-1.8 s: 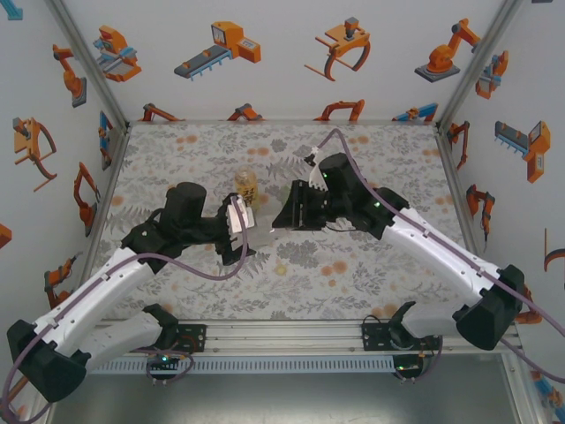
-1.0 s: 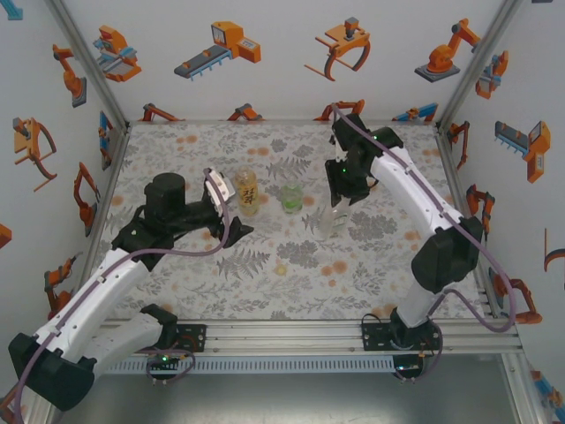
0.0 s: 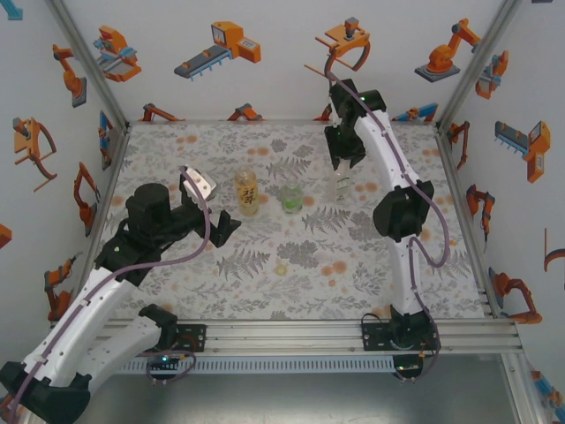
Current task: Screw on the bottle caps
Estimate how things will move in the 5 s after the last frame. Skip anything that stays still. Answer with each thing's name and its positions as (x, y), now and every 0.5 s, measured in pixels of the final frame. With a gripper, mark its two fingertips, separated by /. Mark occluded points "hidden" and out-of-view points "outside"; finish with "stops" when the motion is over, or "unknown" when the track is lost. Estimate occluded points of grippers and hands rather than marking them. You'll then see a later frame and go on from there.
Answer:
robot's left gripper: (217, 186)/(241, 211) (222, 188)/(245, 214) (223, 188)/(245, 214) (225, 188)/(246, 214) (225, 188)/(247, 215) (226, 188)/(247, 215) (228, 189)/(249, 216) (228, 189)/(249, 216) (228, 189)/(249, 216) (229, 190)/(249, 217) (236, 187)/(255, 214)
robot's right gripper: (333, 155)/(346, 153) (332, 152)/(345, 151) (332, 150)/(345, 148) (331, 150)/(346, 148) (331, 142)/(348, 140) (335, 138)/(353, 135) (307, 171)/(334, 163) (280, 173)/(307, 165) (277, 181)/(299, 175) (280, 181)/(295, 176) (289, 175)/(305, 169)

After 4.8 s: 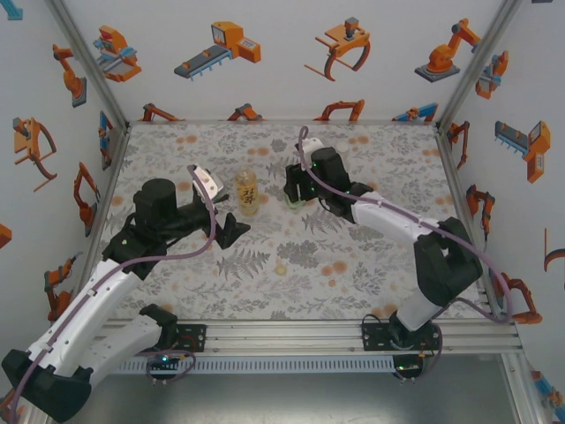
clear bottle with green label: (294, 193) (297, 196) (300, 199) (295, 203) (285, 208) (281, 208) (281, 203) (281, 201) (258, 182) (237, 178) (227, 178)
robot's left gripper: (231, 188)/(251, 215) (250, 192)/(265, 220) (257, 190)/(270, 222) (267, 196)/(275, 230) (276, 192)/(281, 227) (287, 199)/(283, 230) (291, 202)/(287, 225) (291, 203)/(288, 222) (263, 181)/(266, 199) (241, 177)/(248, 192) (226, 176)/(237, 192)
robot's right gripper: (285, 176)/(300, 170) (293, 175)/(308, 166) (291, 179)/(305, 169) (282, 187)/(293, 174) (270, 205)/(276, 188) (270, 198)/(274, 179) (270, 199)/(274, 179) (271, 196)/(276, 177) (288, 182)/(304, 161) (275, 195)/(293, 186) (270, 235)/(284, 231)

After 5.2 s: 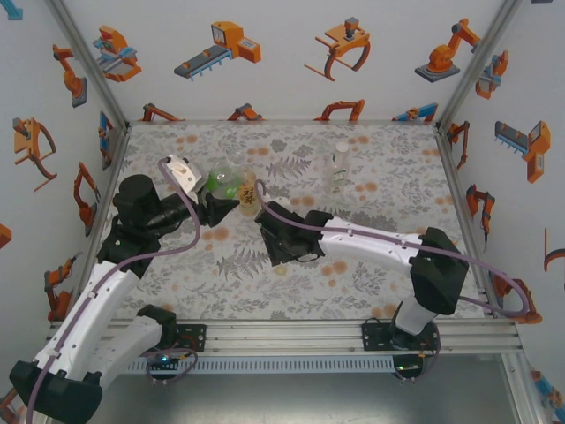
clear bottle with green label: (226, 178) (226, 178) (227, 178) (227, 178) (227, 178) (228, 178) (228, 178) (231, 181) (241, 190) (250, 199) (257, 211)
robot's left gripper: (225, 176)/(236, 191) (226, 176)/(237, 191) (227, 176)/(238, 192) (227, 177)/(238, 192) (227, 177)/(238, 192) (228, 177)/(239, 192) (228, 177)/(239, 192) (228, 177)/(239, 192) (234, 184)/(244, 198) (249, 195)/(257, 211) (257, 209)/(262, 226)
robot's right gripper: (269, 246)/(282, 241) (292, 246)/(305, 243) (316, 243)/(329, 242) (312, 242)/(326, 242) (312, 243)/(325, 242) (313, 242)/(325, 242) (313, 244)/(325, 244) (315, 245)/(325, 244) (303, 226)/(313, 226) (300, 204)/(308, 203) (301, 198)/(308, 193)

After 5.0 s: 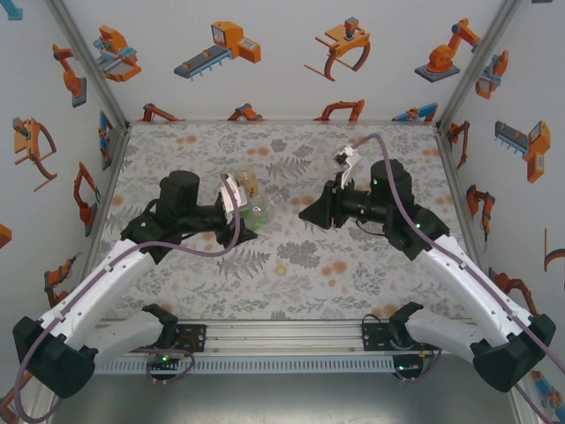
clear bottle with green label: (257, 211) (262, 232) (263, 239) (263, 240) (263, 241) (263, 241) (263, 242) (262, 238) (260, 234) (259, 230) (256, 226)
white bottle cap: hidden (303, 217) (301, 228) (294, 233) (293, 234) (292, 235) (290, 236) (288, 231) (285, 226) (283, 223) hidden
robot's left gripper: (257, 209)/(262, 227) (264, 227)/(265, 246) (265, 233)/(265, 252) (264, 235)/(265, 254) (264, 235)/(265, 255) (265, 235)/(265, 255) (265, 237)/(264, 257) (264, 238)/(263, 258) (260, 231)/(261, 251) (256, 222)/(260, 242) (254, 220)/(258, 239)
robot's right gripper: (301, 198)/(308, 193) (300, 214)/(302, 201) (298, 231)/(297, 216) (291, 237)/(289, 223) (290, 238)/(288, 224) (289, 238)/(286, 224) (287, 240)/(284, 226) (287, 242)/(283, 227) (282, 229)/(281, 215) (280, 207)/(284, 200) (281, 197)/(286, 201)

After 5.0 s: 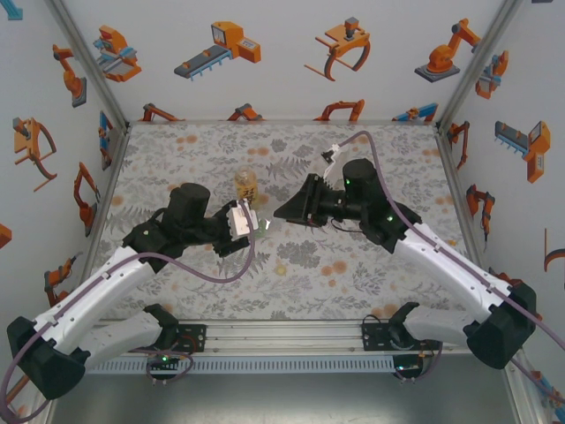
clear bottle with green label: (256, 226) (259, 230) (261, 233) (264, 237) (263, 234) (262, 232) (260, 230) (255, 223) (258, 227) (262, 232) (263, 233)
white bottle cap: hidden hidden hidden (288, 231) (287, 227) (285, 223) (284, 219) hidden hidden (286, 223) (287, 224)
robot's left gripper: (254, 220)/(258, 239) (260, 223)/(263, 243) (262, 225)/(264, 245) (266, 230)/(266, 251) (265, 230)/(266, 250) (265, 229)/(266, 249) (260, 223)/(263, 242) (254, 220)/(258, 239) (256, 219)/(260, 238) (262, 224)/(265, 243) (264, 226)/(266, 246)
robot's right gripper: (281, 197)/(286, 201) (280, 192)/(292, 200) (293, 189)/(306, 182) (292, 231)/(293, 204) (287, 232)/(286, 211) (287, 230)/(286, 215) (282, 208)/(286, 201) (279, 195)/(285, 199) (279, 193)/(286, 197) (289, 196)/(300, 187) (290, 234)/(291, 208)

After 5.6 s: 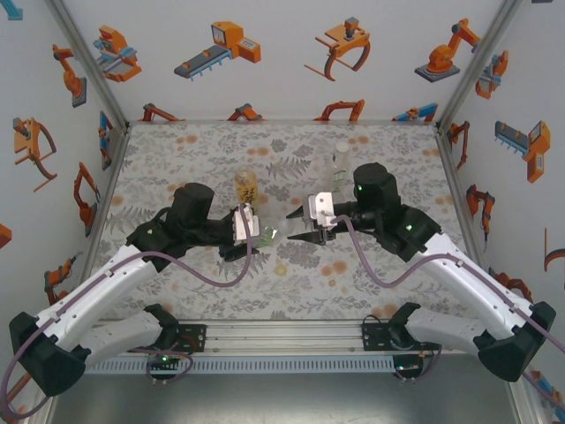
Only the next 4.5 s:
clear bottle with green label: (264, 234) (264, 235) (261, 236) (259, 231) (258, 227) (262, 224) (271, 228) (275, 237) stops
robot's left gripper: (264, 227)/(266, 247) (264, 228)/(265, 248) (261, 229)/(263, 248) (260, 224)/(262, 244) (257, 221)/(261, 240) (264, 217)/(268, 236) (281, 224)/(279, 246) (288, 236)/(278, 258) (290, 241)/(278, 263) (288, 232)/(280, 255)
robot's right gripper: (284, 236)/(282, 217) (284, 233)/(283, 218) (280, 225)/(282, 212) (282, 207)/(287, 202) (283, 196)/(289, 198) (290, 192)/(295, 190) (297, 197)/(301, 172) (298, 238)/(290, 206) (297, 239)/(290, 218) (296, 229)/(293, 209)

